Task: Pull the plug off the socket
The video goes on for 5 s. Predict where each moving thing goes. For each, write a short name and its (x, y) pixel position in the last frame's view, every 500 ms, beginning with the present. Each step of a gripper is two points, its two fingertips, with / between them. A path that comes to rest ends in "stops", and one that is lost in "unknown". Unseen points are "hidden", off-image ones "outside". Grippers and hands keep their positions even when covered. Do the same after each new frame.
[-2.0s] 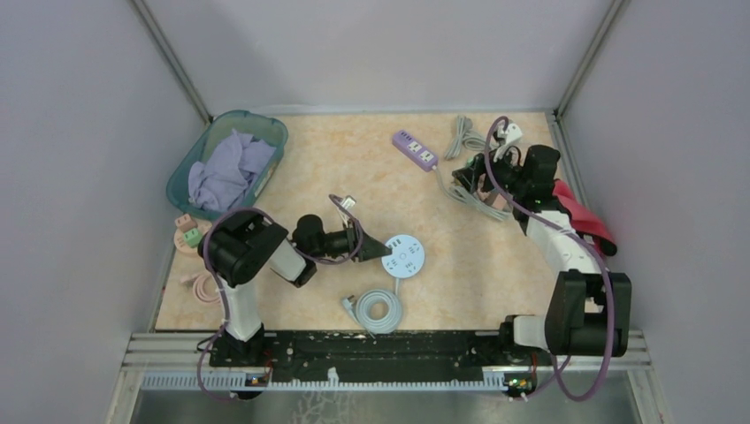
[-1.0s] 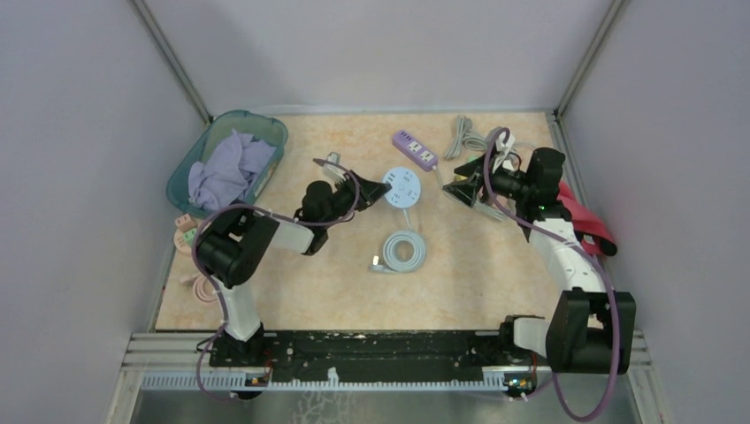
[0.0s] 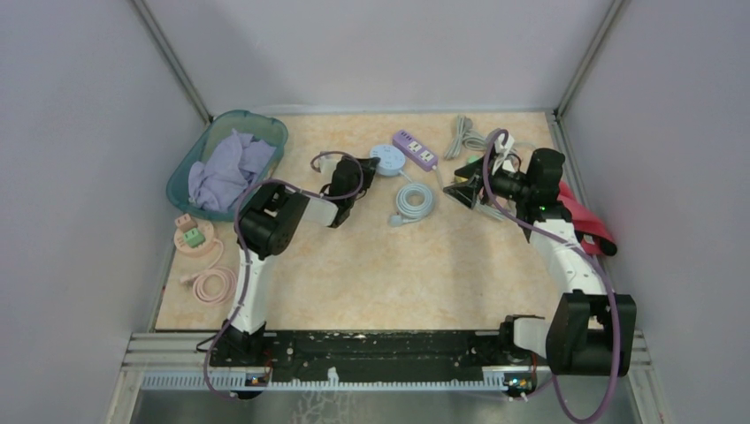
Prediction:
robot's left gripper: (373, 164)/(375, 158) (367, 175)/(375, 151) (356, 195)/(370, 170) (327, 210)/(352, 194) (285, 220)/(314, 205) (223, 248)/(243, 220) (214, 265)/(227, 236) (217, 256)/(227, 236) (230, 242)/(230, 242) (215, 242)/(221, 231) (213, 247)/(219, 236)

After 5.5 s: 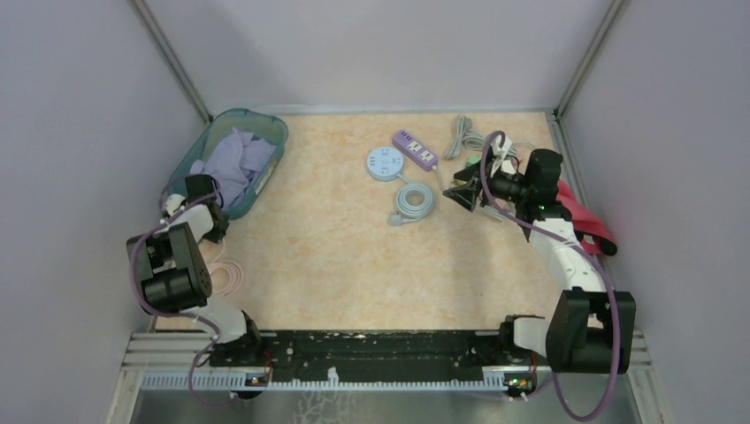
round pink socket: hidden hidden (278, 234) (335, 227) (359, 224) (363, 222) stops
coiled pink cable: (223, 278) (254, 284) (286, 287) (321, 279) (334, 277) stops
robot's left gripper: (221, 236)/(221, 236) (251, 243)/(251, 243) (305, 243)/(305, 243) (359, 242)/(359, 242) (374, 246)/(387, 245) (365, 240)/(383, 244) (342, 224)/(371, 231) (328, 223)/(352, 229) (343, 211)/(368, 216) (347, 217)/(369, 221) (354, 221)/(367, 225)
robot's right gripper: (444, 190)/(454, 175) (444, 191)/(453, 176) (444, 192)/(453, 177) (444, 192)/(453, 176) (444, 193)/(453, 177) (444, 195)/(452, 179) (439, 192)/(448, 166) (422, 220)/(427, 188) stops

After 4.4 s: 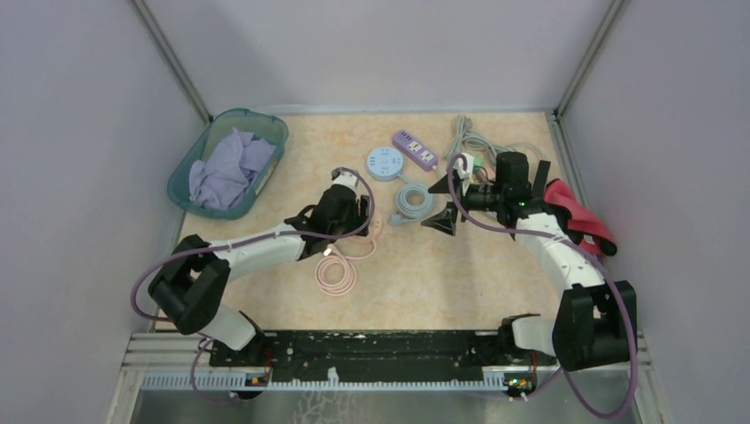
round pink socket: (364, 221) (364, 221) (375, 242) (386, 256) (397, 268) (398, 270) stops
robot's left gripper: (346, 216)/(368, 220) (353, 221)/(367, 224) (362, 235)/(371, 246) (385, 253)/(388, 266) (391, 257)/(393, 271) (384, 249)/(392, 275) (386, 250)/(393, 276) (387, 256)/(393, 278) (391, 258)/(395, 273) stops
robot's right gripper: (420, 221)/(427, 191) (421, 222)/(427, 192) (421, 228)/(425, 196) (423, 256)/(419, 221) (415, 273)/(406, 241) (411, 272)/(403, 244) (408, 273)/(402, 253) (407, 269)/(403, 255) (408, 269)/(404, 255) stops

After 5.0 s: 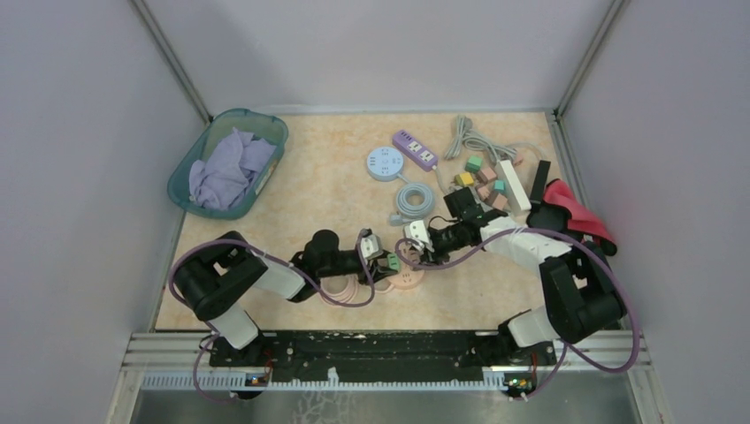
pink plug: (409, 254) (409, 256) (411, 254) (412, 252) (412, 251) (412, 250) (414, 246) (417, 237) hidden hidden hidden
robot's right gripper: (412, 267)/(409, 253) (408, 268)/(405, 255) (410, 262)/(408, 249) (410, 266)/(407, 253) (407, 262)/(406, 249) (411, 261)/(409, 248) (403, 262)/(400, 248) (420, 230)/(422, 217) (441, 199)/(449, 190) (470, 178)/(484, 176) (473, 173)/(489, 173)

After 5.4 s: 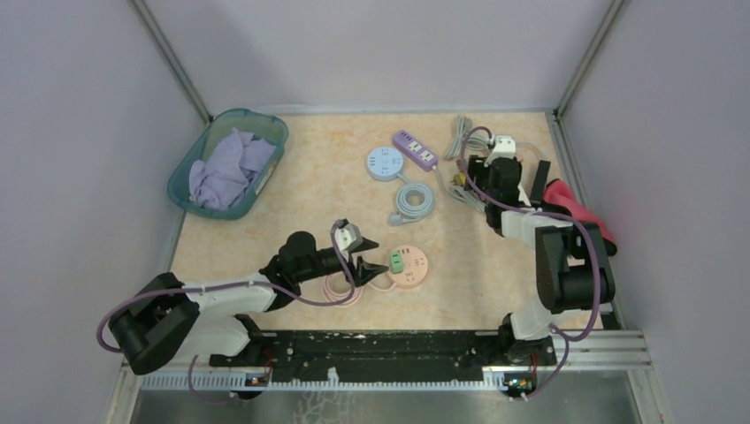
round pink socket: (408, 266) (408, 266) (408, 266) (408, 266) (408, 266) (408, 266) (408, 266) (408, 266) (407, 267) (406, 261) (406, 248)
green plug: (396, 262) (396, 262) (396, 262) (396, 262) (396, 262) (396, 262) (396, 262) (396, 263) (396, 261) (397, 251) (397, 237)
robot's left gripper: (379, 246)/(388, 267) (365, 241)/(381, 268) (360, 239)/(378, 264) (361, 242)/(379, 267) (362, 244)/(379, 269) (362, 245)/(380, 270) (362, 247)/(380, 271) (362, 246)/(380, 269) (360, 248)/(378, 271) (361, 248)/(378, 267) (364, 255)/(375, 256)
robot's right gripper: (470, 172)/(492, 173) (447, 178)/(466, 169) (427, 203)/(437, 185) (425, 209)/(432, 190) (424, 213)/(431, 193) (424, 216)/(429, 195) (420, 225)/(423, 202) (401, 264)/(398, 234) (393, 272)/(389, 249) (392, 265)/(390, 252) (391, 237)/(394, 226)

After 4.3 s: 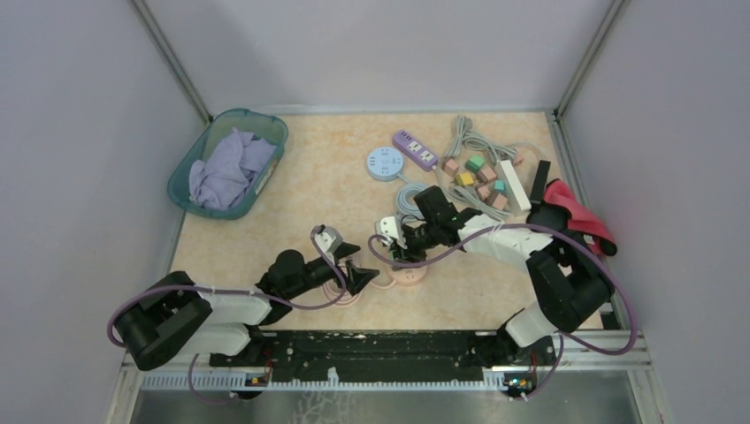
round pink socket: (407, 265) (406, 252) (403, 247) (400, 247) (400, 247) (399, 247) (396, 246) (394, 245) (394, 246) (397, 248) (400, 247)
coiled pink cable: (342, 286) (343, 277) (344, 270) (345, 266) (344, 264) (344, 262) (343, 259) stops
green plug: (397, 257) (397, 242) (395, 235) (393, 234) (393, 233) (393, 232) (389, 231) (387, 231) (388, 231) (391, 232) (397, 228)
robot's left gripper: (361, 248)/(378, 270) (361, 250)/(375, 259) (372, 263)/(380, 255) (370, 249)/(381, 240) (370, 252)/(385, 235) (387, 251)/(392, 246) (385, 249)/(390, 244) (382, 250)/(387, 244) (380, 250)/(385, 245) (385, 249)/(389, 244) (388, 245)/(393, 240)
robot's right gripper: (391, 266)/(389, 253) (392, 245)/(393, 233) (391, 231)/(396, 222) (389, 227)/(397, 221) (389, 224)/(397, 219) (389, 225)/(397, 221) (385, 225)/(393, 220) (384, 225)/(393, 220) (380, 227)/(389, 222) (389, 224)/(398, 220) (393, 222)/(401, 217)

